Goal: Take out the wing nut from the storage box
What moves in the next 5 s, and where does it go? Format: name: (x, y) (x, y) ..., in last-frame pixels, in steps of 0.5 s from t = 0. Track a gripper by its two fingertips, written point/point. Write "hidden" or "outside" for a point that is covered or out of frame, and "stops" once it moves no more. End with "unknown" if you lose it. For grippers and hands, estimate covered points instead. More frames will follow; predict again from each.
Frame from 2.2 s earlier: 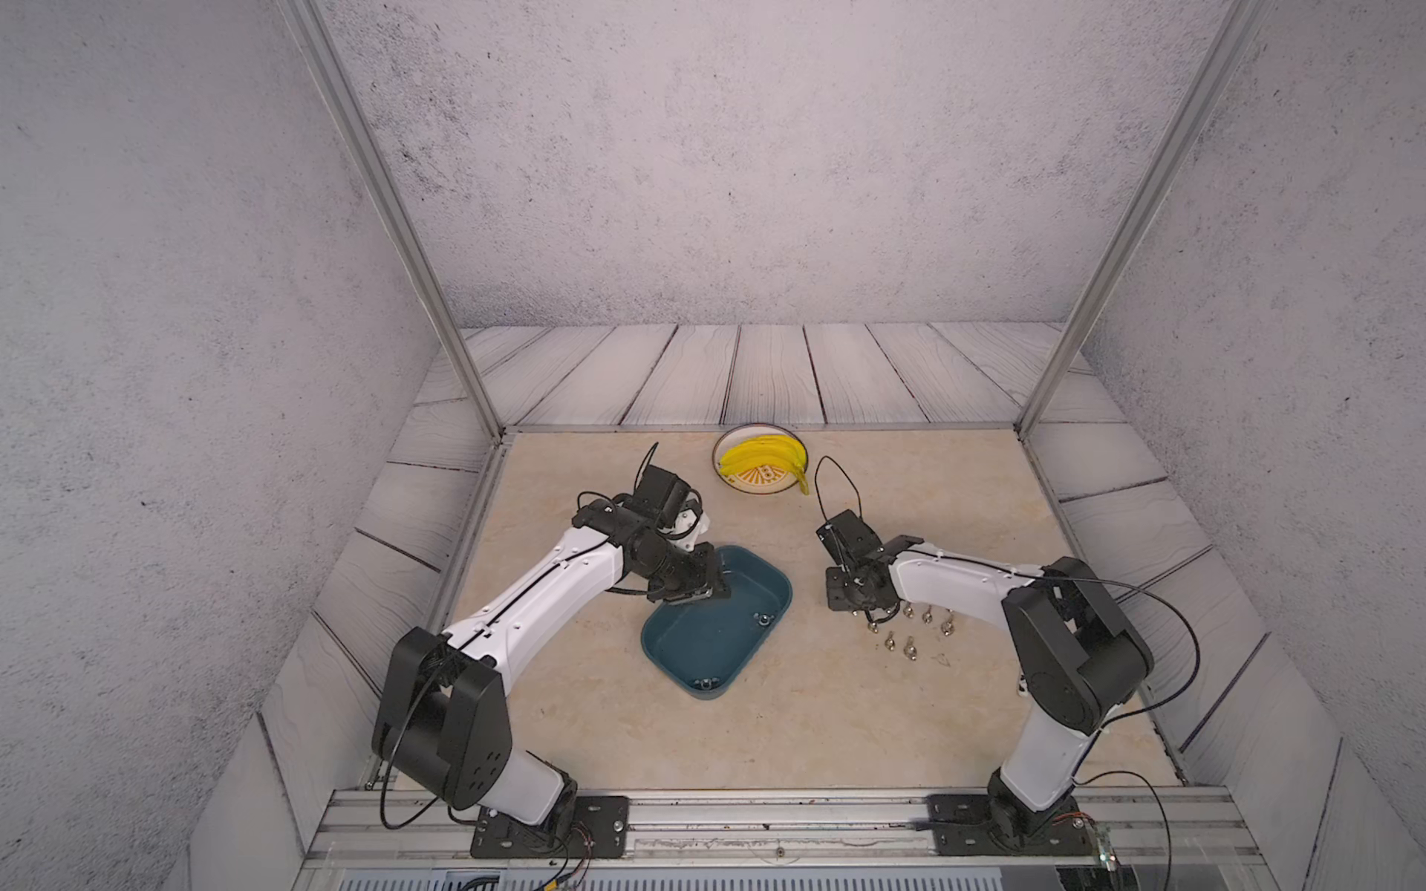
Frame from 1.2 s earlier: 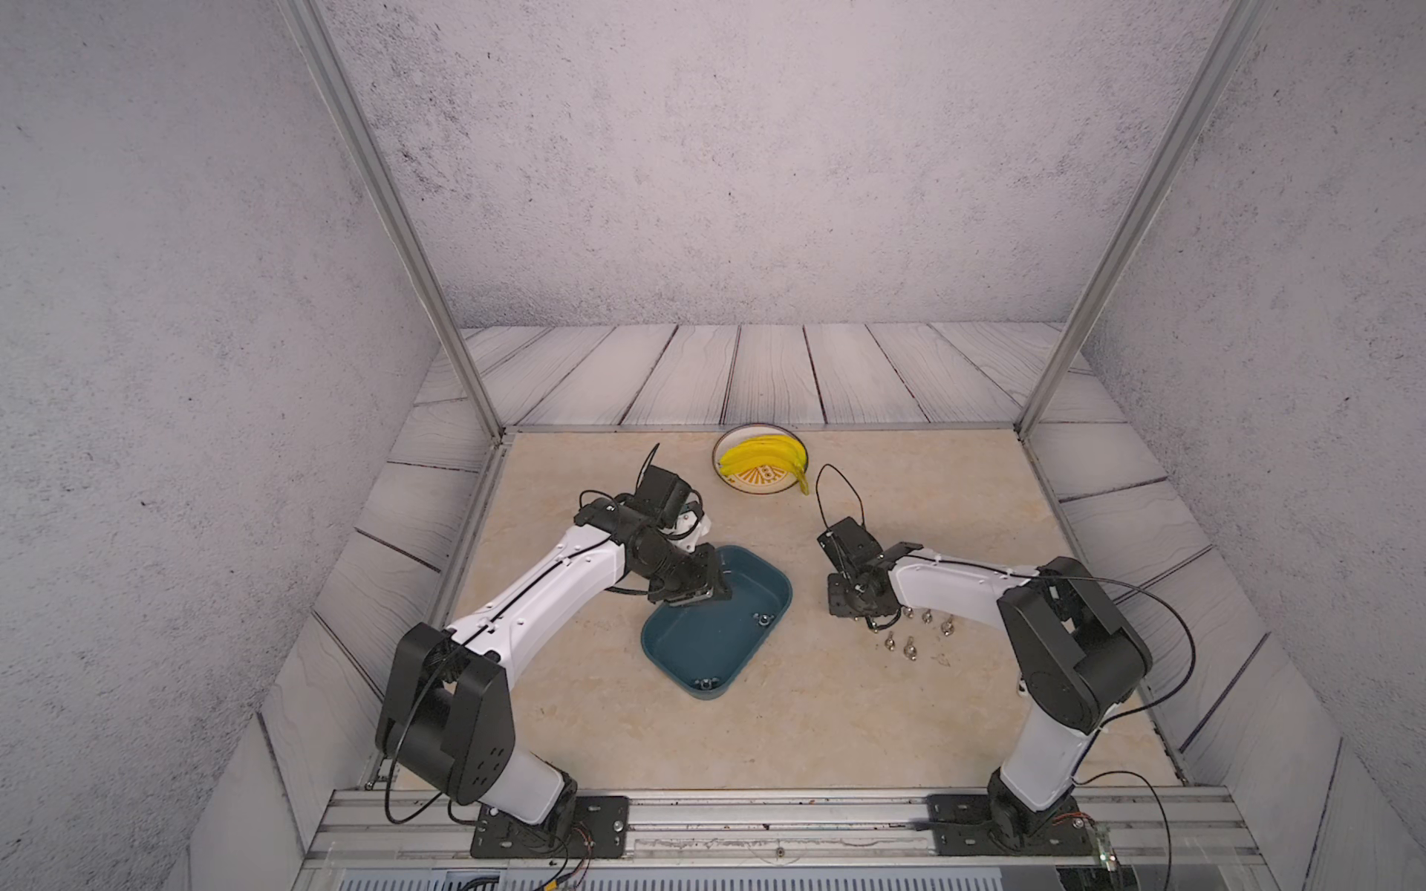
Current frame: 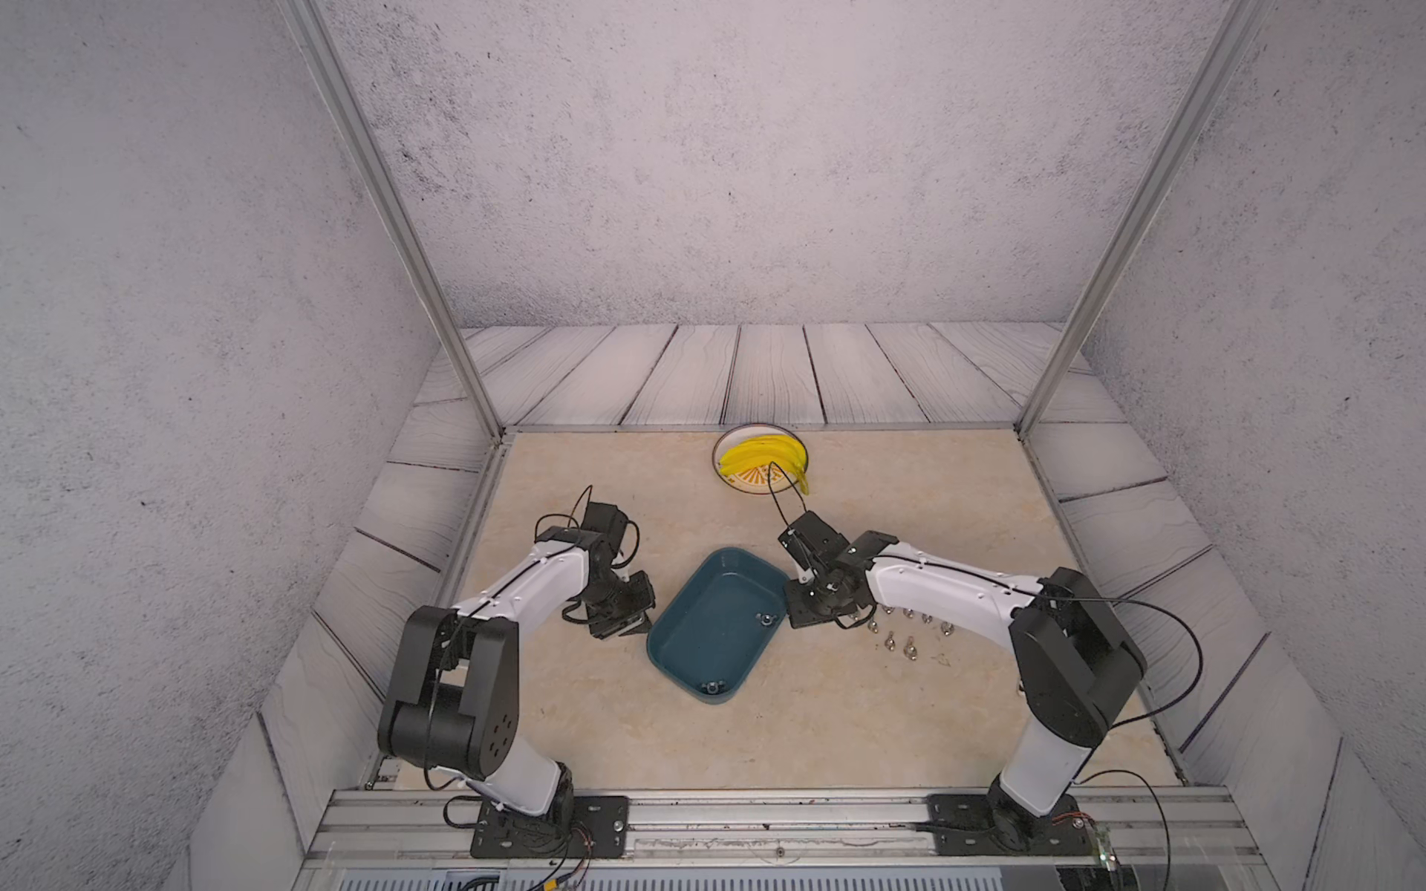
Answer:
robot's left gripper: (649, 629)/(650, 629) (666, 644)/(667, 644) (643, 622)/(658, 615) (634, 612)/(650, 604) (634, 614)/(650, 606) (633, 615)/(649, 607) (634, 614)/(649, 606) (654, 569)/(669, 563) (746, 585)/(763, 585) (760, 593)/(777, 593) (764, 603)/(781, 605)
robot's right gripper: (801, 612)/(802, 612) (793, 589)/(798, 587) (744, 615)/(757, 603) (753, 624)/(764, 609) (756, 628)/(766, 611) (761, 618)/(763, 615) (757, 604)/(759, 601) (852, 548)/(855, 547) (948, 628)/(952, 629) (940, 641)/(943, 642) (932, 635)/(935, 637)

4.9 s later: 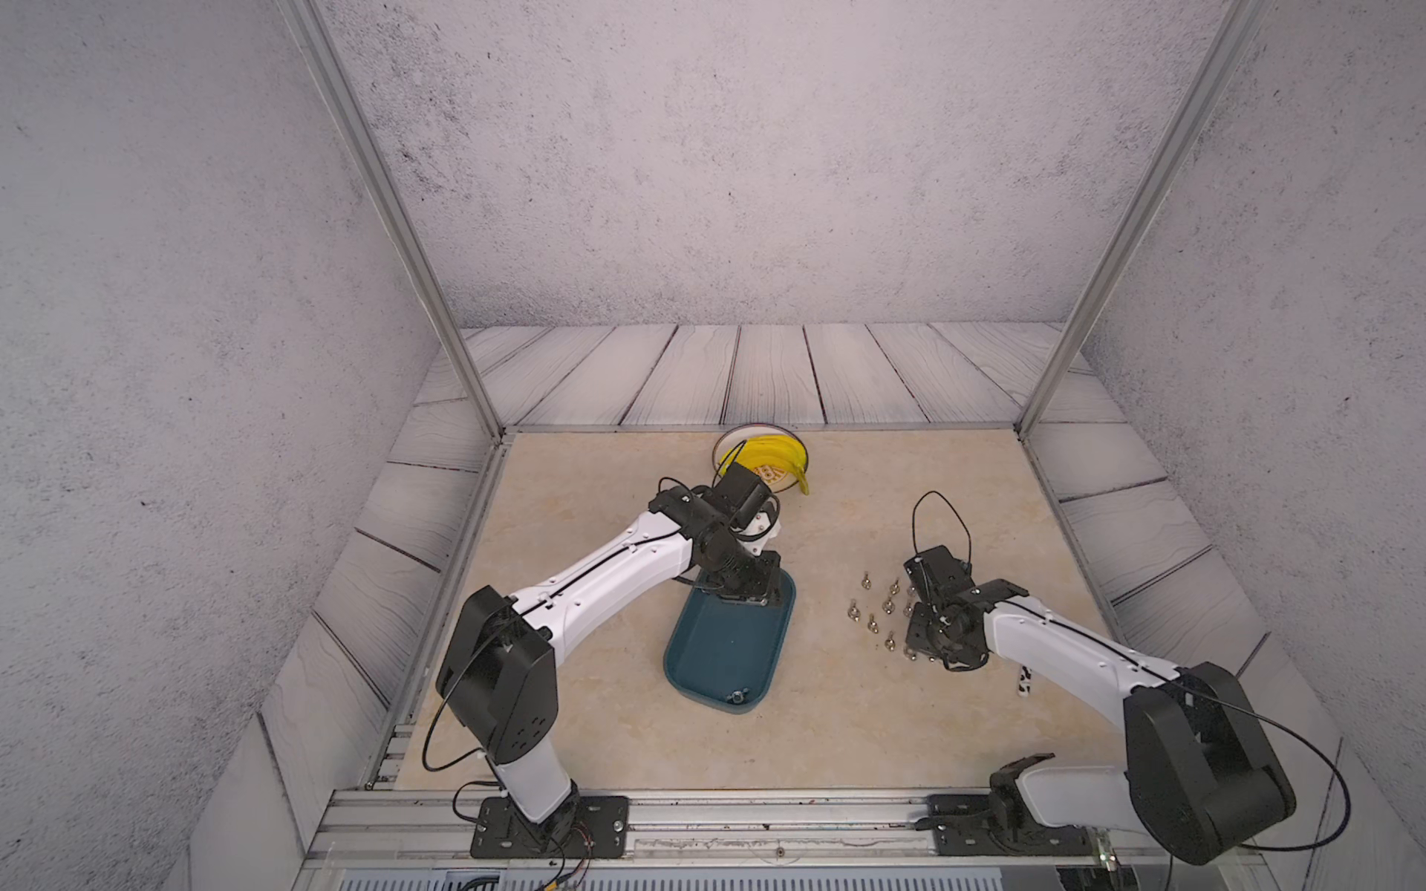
robot's left gripper: (765, 602)/(781, 604) (763, 605)/(779, 606) (761, 605)/(778, 607) (736, 568)/(758, 572) (565, 459)/(630, 443) (513, 495)/(571, 471) (481, 535)/(538, 504) (484, 570)/(541, 543) (517, 557)/(572, 543) (531, 551)/(586, 541) (528, 552)/(583, 541)
robot's right gripper: (934, 642)/(938, 644) (932, 646)/(935, 647) (928, 647)/(938, 651) (926, 602)/(952, 610) (951, 498)/(1024, 509) (996, 529)/(1074, 546) (978, 541)/(1053, 545) (968, 546)/(1038, 547) (951, 560)/(1016, 561) (934, 552)/(995, 551) (926, 552)/(983, 553)

